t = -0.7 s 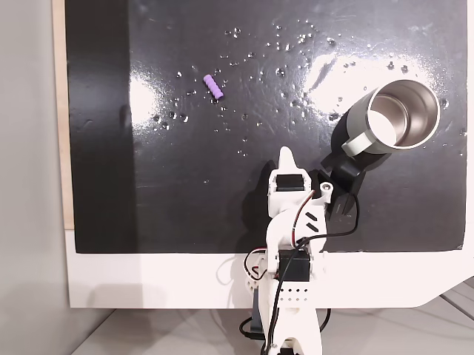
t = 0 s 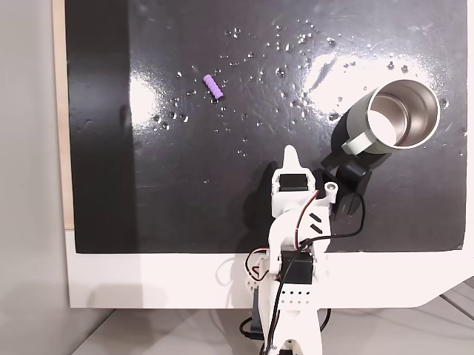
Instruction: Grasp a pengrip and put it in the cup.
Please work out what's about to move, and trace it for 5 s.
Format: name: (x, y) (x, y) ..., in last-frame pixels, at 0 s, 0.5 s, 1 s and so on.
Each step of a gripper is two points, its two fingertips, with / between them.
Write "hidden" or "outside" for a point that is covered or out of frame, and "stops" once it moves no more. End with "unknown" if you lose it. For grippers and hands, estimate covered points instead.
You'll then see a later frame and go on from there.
gripper: (292, 153)/(292, 153) (282, 107)/(282, 107) (263, 82)/(263, 81) (244, 86)/(240, 84) (236, 81)/(228, 80) (222, 79)/(206, 81) (221, 87)/(206, 89) (221, 89)/(219, 89) (236, 67)/(235, 67) (304, 47)/(303, 46) (438, 95)/(437, 95)

